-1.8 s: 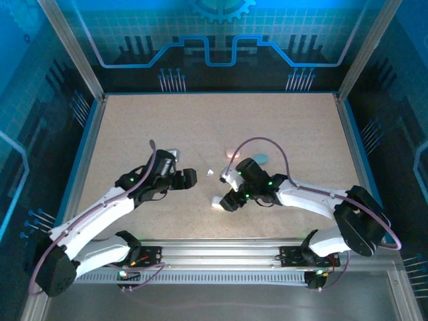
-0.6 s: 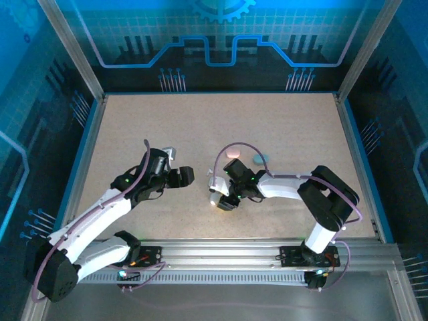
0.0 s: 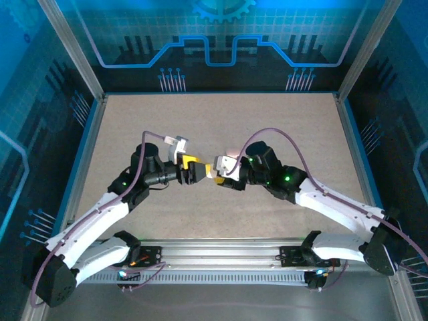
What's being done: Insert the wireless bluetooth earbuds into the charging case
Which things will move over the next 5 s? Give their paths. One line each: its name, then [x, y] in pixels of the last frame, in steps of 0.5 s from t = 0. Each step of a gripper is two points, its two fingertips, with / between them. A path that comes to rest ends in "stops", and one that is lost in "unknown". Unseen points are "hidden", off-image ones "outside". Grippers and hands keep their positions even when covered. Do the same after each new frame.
white charging case: [213, 171] [215, 168] [215, 167] [215, 165] [219, 161] [220, 160] [219, 159] [211, 159] stops
robot's left gripper: [200, 160]/[210, 166] [211, 166]/[215, 171] [216, 168]/[219, 171] [215, 166]/[217, 169] [221, 159]/[223, 164] [221, 157]/[223, 162] [222, 161]/[224, 166] [212, 161]/[215, 166] stops
robot's right gripper: [217, 177]/[219, 166] [217, 175]/[219, 163] [218, 175]/[220, 162] [224, 171]/[230, 153] [226, 155]/[230, 144] [225, 159]/[229, 149] [223, 149]/[228, 140] [238, 128]/[249, 123] [294, 172]/[304, 181] [299, 187]/[310, 194] [300, 188]/[309, 194]

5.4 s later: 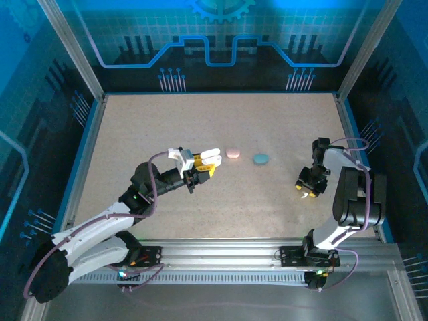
white charging case: [211, 158] [211, 158] [212, 158] [207, 156] [201, 153] [202, 153] stops
white earbud: [305, 195] [305, 195] [297, 193] [275, 193] [253, 195] stops
robot's left gripper: [212, 159]/[215, 164] [212, 160]/[215, 164] [213, 160]/[215, 165] [205, 155]/[209, 160] [202, 155]/[205, 159] [203, 155]/[207, 160] stops
robot's right gripper: [300, 188]/[309, 193] [300, 192]/[307, 196] [300, 192]/[304, 194] [257, 192]/[264, 191] [247, 193]/[257, 190] [251, 192]/[263, 194] [251, 193]/[262, 195] [254, 197]/[265, 198] [251, 196]/[263, 197] [255, 198]/[266, 199] [253, 192]/[264, 193]

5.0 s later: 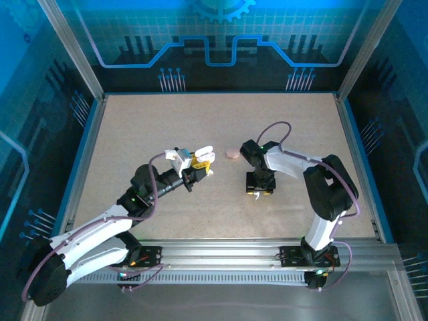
white charging case: [205, 155] [205, 155] [205, 155] [205, 155] [205, 155] [205, 156] [206, 156] [206, 156] [211, 156] [223, 158] [226, 156]
robot's left gripper: [205, 157]/[209, 161] [205, 157]/[209, 161] [206, 157]/[209, 161] [206, 157]/[209, 161] [206, 157]/[210, 162] [206, 157]/[210, 162] [206, 158]/[210, 162] [207, 158]/[210, 162] [210, 158]/[214, 163] [225, 159]/[228, 164] [226, 157]/[229, 162]
robot's right gripper: [253, 192]/[264, 193] [253, 191]/[262, 192] [253, 191]/[261, 192] [254, 191]/[261, 192] [253, 191]/[261, 192] [254, 194]/[262, 194] [254, 193]/[261, 194] [254, 193]/[260, 193] [254, 171]/[260, 171] [241, 139]/[247, 136] [231, 145]/[237, 141]

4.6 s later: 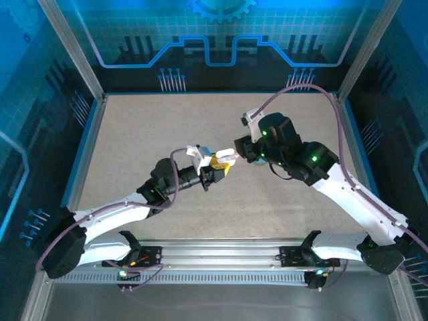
white charging case: [226, 158] [225, 156] [225, 154] [225, 154] [225, 154] [218, 154] [208, 154] [197, 155] [187, 158] [183, 160] [183, 160]
white earbud: hidden hidden hidden hidden hidden hidden hidden [201, 156] [192, 159] [187, 160] [187, 160]
robot's left gripper: [226, 159]/[229, 164] [226, 156]/[229, 162] [226, 156]/[229, 160] [226, 155]/[229, 160] [226, 155]/[229, 160] [224, 154]/[227, 159] [214, 153]/[218, 158] [196, 157]/[201, 162] [184, 159]/[190, 164] stops
robot's right gripper: [238, 141]/[245, 138] [230, 146]/[235, 142] [228, 150]/[234, 146] [224, 156]/[232, 149] [227, 151]/[238, 145] [229, 148]/[238, 144] [236, 130]/[247, 128] [225, 152]/[237, 155] [207, 168]/[219, 169] [206, 169]/[217, 170] [207, 171]/[215, 171]

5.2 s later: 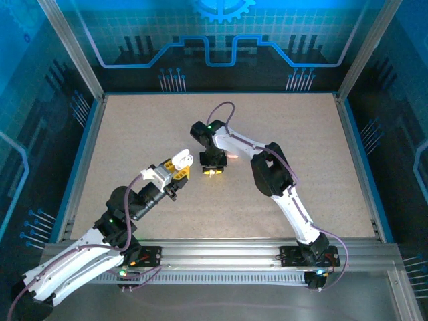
white charging case: [183, 160] [184, 160] [186, 160] [187, 160] [189, 160] [191, 160] [193, 160] [193, 160] [193, 159] [205, 157] [219, 154]
white earbud: [187, 160] [189, 160] [191, 161] [192, 161] [193, 161] [195, 161] [197, 160] [197, 160] [198, 160] [209, 158] [223, 155]
white earbud: [211, 173] [212, 173] [214, 174] [220, 179] [224, 184] [227, 189] [229, 194] [230, 194] [230, 194] [233, 187] [236, 179]
robot's left gripper: [183, 160]/[188, 166] [185, 160]/[191, 166] [186, 161]/[191, 166] [186, 161]/[192, 166] [189, 161]/[194, 166] [191, 160]/[196, 165] [192, 160]/[197, 166] [192, 160]/[198, 166] [193, 160]/[198, 165] [198, 158]/[203, 164] [217, 154]/[222, 159]
robot's right gripper: [209, 173]/[216, 173] [209, 173]/[217, 172] [211, 173]/[218, 172] [213, 174]/[219, 173] [227, 189]/[234, 188] [226, 192]/[234, 189] [225, 190]/[235, 188] [225, 192]/[234, 190] [226, 194]/[233, 191] [228, 184]/[233, 183] [241, 144]/[248, 143]

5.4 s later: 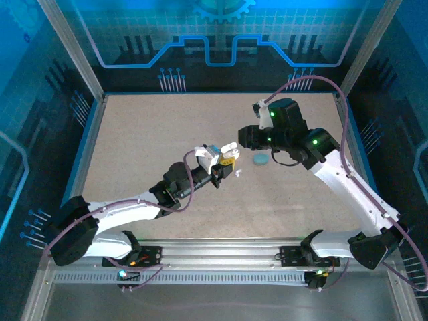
white charging case: [230, 152] [215, 148] [199, 145] stops
white earbud: [235, 152] [219, 149] [204, 145] stops
white earbud: [238, 173] [236, 168] [234, 162] [235, 169] [235, 175] [235, 182] [236, 182] [240, 183] [242, 184] [243, 185] [246, 187]
robot's left gripper: [230, 153]/[234, 158] [211, 145]/[217, 149] [199, 147]/[205, 151] stops
robot's right gripper: [240, 136]/[247, 135] [244, 152]/[252, 154] [232, 157]/[240, 158] [234, 164]/[238, 164] [237, 186]/[242, 184] [241, 183]/[248, 182] [234, 180]/[242, 182] [238, 183]/[244, 184] [251, 196]/[257, 197] [244, 179]/[252, 182] [244, 182]/[248, 184]

